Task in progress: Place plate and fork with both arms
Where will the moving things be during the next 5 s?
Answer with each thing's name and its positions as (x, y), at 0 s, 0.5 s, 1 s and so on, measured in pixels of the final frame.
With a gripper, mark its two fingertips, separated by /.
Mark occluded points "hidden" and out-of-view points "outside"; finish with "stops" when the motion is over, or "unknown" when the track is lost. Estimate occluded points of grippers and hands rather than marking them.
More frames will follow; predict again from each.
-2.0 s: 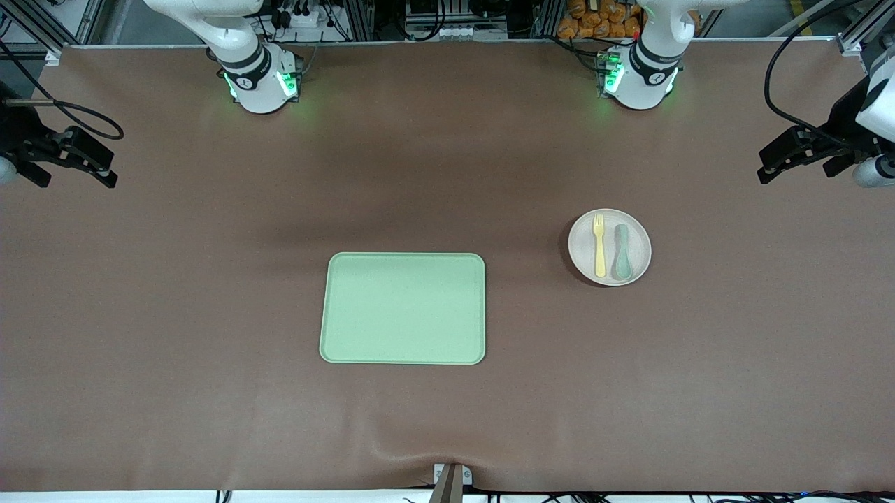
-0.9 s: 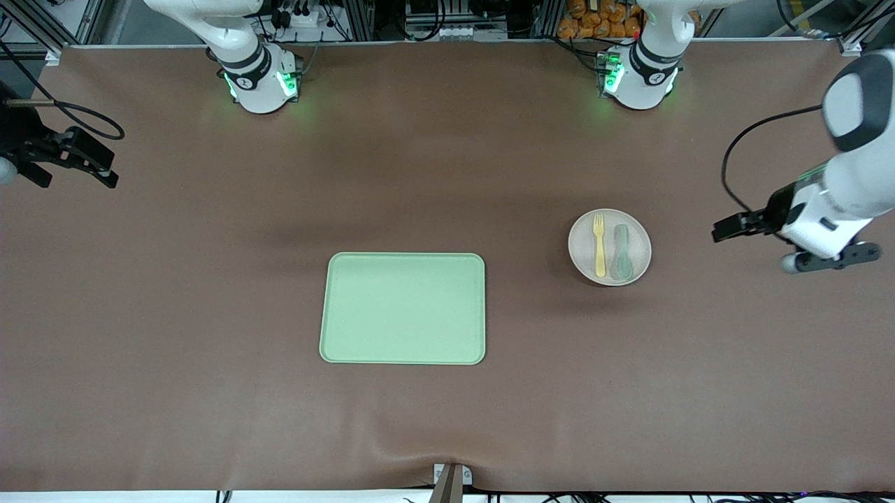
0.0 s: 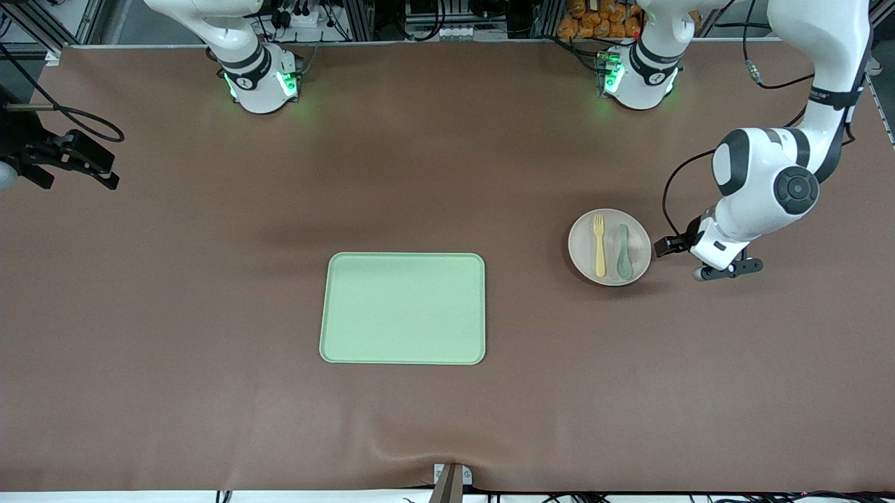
round beige plate: (610, 247) (610, 247) (610, 247) (608, 247) (605, 252) (600, 261) (574, 277) (509, 293) (450, 300) (427, 300) (424, 302)
yellow fork: (600, 246) (600, 246) (600, 246) (598, 246) (595, 251) (590, 261) (564, 275) (500, 292) (443, 298) (420, 299) (417, 301)
grey-green spoon: (622, 251) (622, 251) (622, 251) (621, 251) (620, 256) (616, 264) (591, 280) (527, 297) (467, 304) (444, 304) (439, 305)
robot's left gripper: (659, 253)/(687, 248) (647, 251)/(671, 247) (647, 252)/(664, 250) (641, 251)/(652, 250) (640, 250)/(643, 250) (637, 259)/(639, 259) (623, 274)/(625, 275) (556, 294)/(558, 294) (481, 295)/(483, 296) (463, 299)/(465, 299) (452, 300)/(465, 300)
robot's right gripper: (54, 184)/(115, 184) (54, 184)/(115, 184) (54, 184)/(115, 184) (55, 184)/(115, 184) (55, 184)/(116, 184) (56, 184)/(116, 184) (56, 184)/(116, 184) (58, 186)/(118, 186) (66, 203)/(122, 205) (97, 226)/(147, 228) (144, 249)/(191, 247)

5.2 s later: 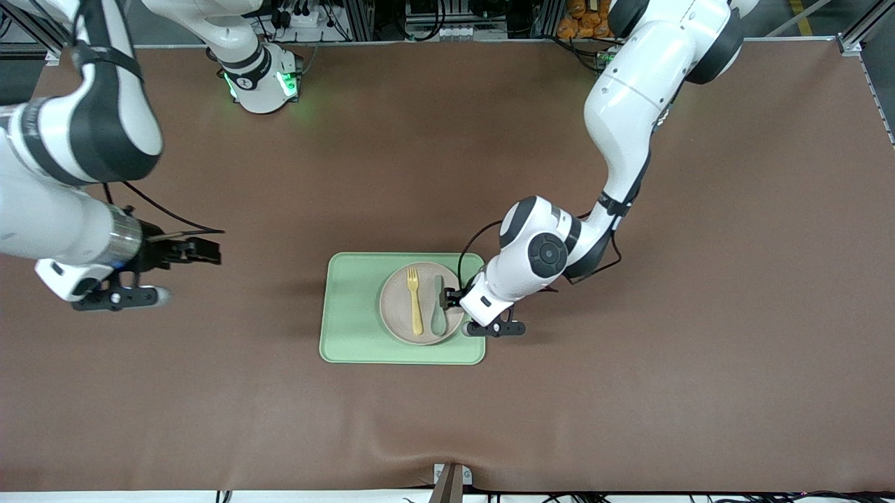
yellow fork: (415, 302) (415, 302) (415, 302) (415, 302) (415, 302) (415, 302) (415, 302) (415, 302) (416, 303) (406, 310) (376, 320)
robot's left gripper: (445, 305)/(469, 305) (518, 288)/(561, 287) (662, 240)/(712, 232) (743, 222)/(798, 215) (759, 219)/(816, 212) (754, 216)/(814, 210) (755, 212)/(815, 207) (759, 203)/(819, 197) (760, 198)/(819, 192) (756, 196)/(815, 190) (752, 191)/(811, 186)
robot's right gripper: (167, 262)/(215, 258) (251, 297)/(296, 287) (330, 302)/(368, 294) (382, 309)/(408, 303) (392, 308)/(414, 303) (401, 300)/(421, 296) (402, 300)/(419, 296) (405, 298)/(420, 295) (409, 297)/(419, 295) (402, 304)/(408, 302) (363, 318)/(369, 318)

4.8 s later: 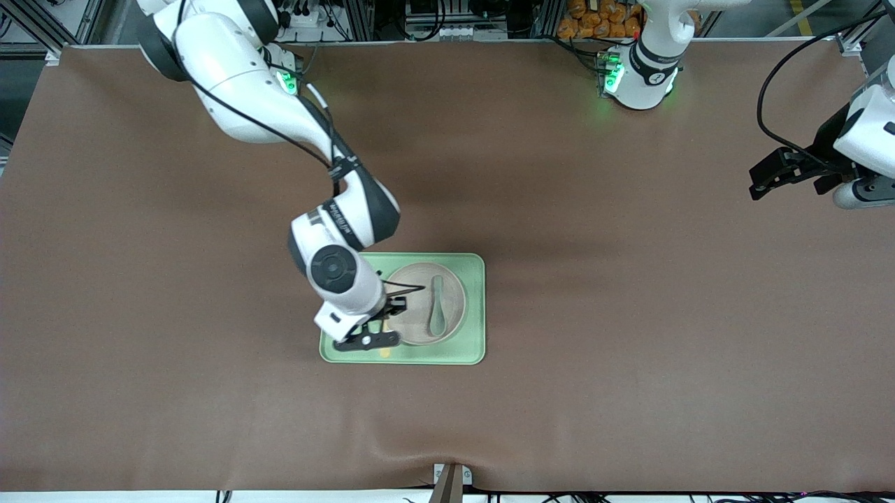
yellow fork: (383, 320) (364, 320) (357, 317) stops
robot's left gripper: (755, 195)/(814, 189) (752, 191)/(810, 186) (751, 192)/(809, 187) (753, 193)/(811, 187) (753, 193)/(812, 187) (754, 192)/(812, 187) (754, 190)/(813, 185) (758, 183)/(817, 178) (755, 179)/(815, 176) (750, 179)/(810, 177) (736, 178)/(796, 177)
robot's right gripper: (381, 315)/(387, 314) (352, 316)/(358, 315) (352, 311)/(358, 311) (341, 309)/(366, 311) (281, 296)/(322, 306) (174, 274)/(218, 284) (94, 240)/(143, 246) (94, 193)/(145, 196) (71, 191)/(130, 193) (61, 185)/(122, 187) (61, 185)/(121, 187)

